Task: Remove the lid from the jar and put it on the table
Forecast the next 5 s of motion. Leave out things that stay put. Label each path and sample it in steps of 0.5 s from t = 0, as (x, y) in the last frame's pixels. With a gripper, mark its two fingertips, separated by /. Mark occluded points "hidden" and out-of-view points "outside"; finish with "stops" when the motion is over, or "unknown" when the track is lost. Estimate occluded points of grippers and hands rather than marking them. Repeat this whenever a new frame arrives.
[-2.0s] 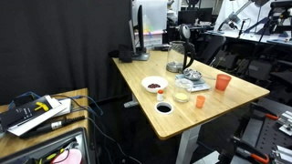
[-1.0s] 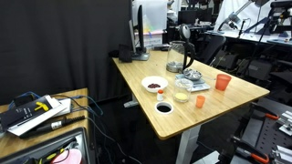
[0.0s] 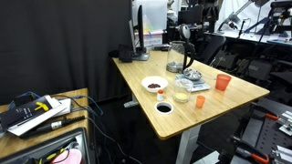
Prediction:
gripper: (211, 32)/(201, 35) (211, 44)/(202, 47) (209, 46)/(200, 50) (203, 67)/(190, 72) (201, 68)/(188, 73) (193, 72)/(180, 76) (189, 76)/(175, 79) (189, 77)/(175, 79) (191, 79)/(176, 82) stops

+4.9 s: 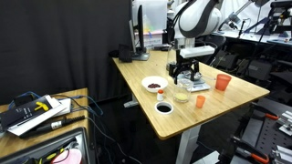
clear glass lid: (184, 83) (183, 83) (183, 82) (183, 81) (186, 81) (200, 84) (214, 87) (216, 90) (216, 92) (215, 96) (214, 96)
gripper: (191, 80)/(176, 84) (187, 81)/(176, 83) (184, 81)/(179, 81) (184, 81)/(179, 81) (186, 76)/(180, 76) (199, 75)/(194, 75) (216, 84)/(210, 85) (222, 90)/(216, 91) (218, 89)/(212, 89) (218, 93)/(212, 93) (216, 91)/(207, 91)

